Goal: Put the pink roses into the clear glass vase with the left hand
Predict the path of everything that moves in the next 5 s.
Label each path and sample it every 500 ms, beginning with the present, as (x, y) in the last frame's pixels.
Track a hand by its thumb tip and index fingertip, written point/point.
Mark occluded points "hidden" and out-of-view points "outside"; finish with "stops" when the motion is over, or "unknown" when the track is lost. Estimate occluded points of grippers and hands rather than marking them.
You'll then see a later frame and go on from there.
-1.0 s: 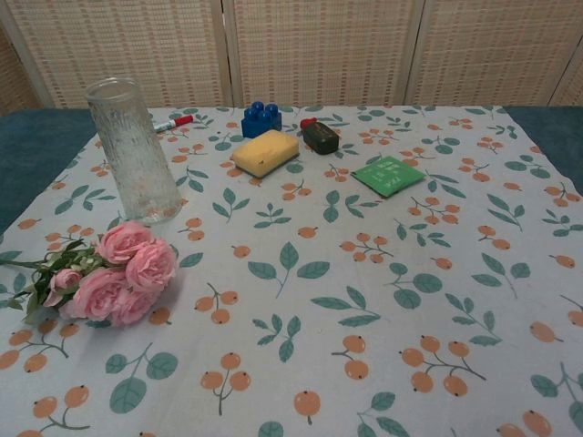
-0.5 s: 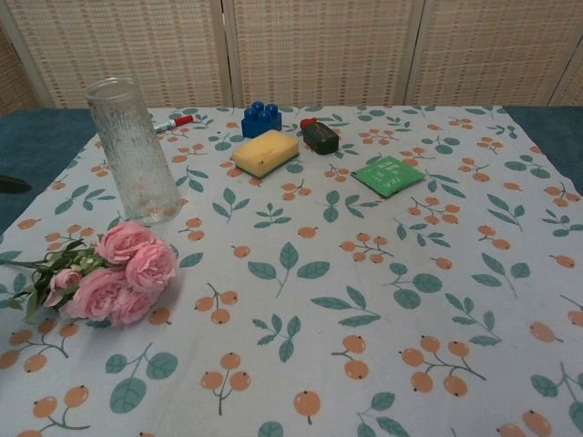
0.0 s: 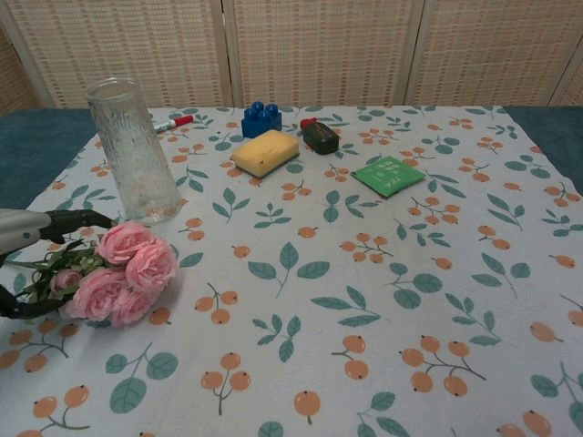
bouquet of pink roses: (98, 275) (100, 277) (93, 275) hidden (82, 20) (97, 35) (95, 27) (148, 51) (118, 51) (83, 56) (82, 55)
left robot hand: (69, 297)/(113, 223) (73, 301)/(128, 233) (80, 281)/(111, 231) outside outside outside outside (104, 7)/(100, 0) (79, 40)/(69, 15) (36, 62)/(27, 47) outside

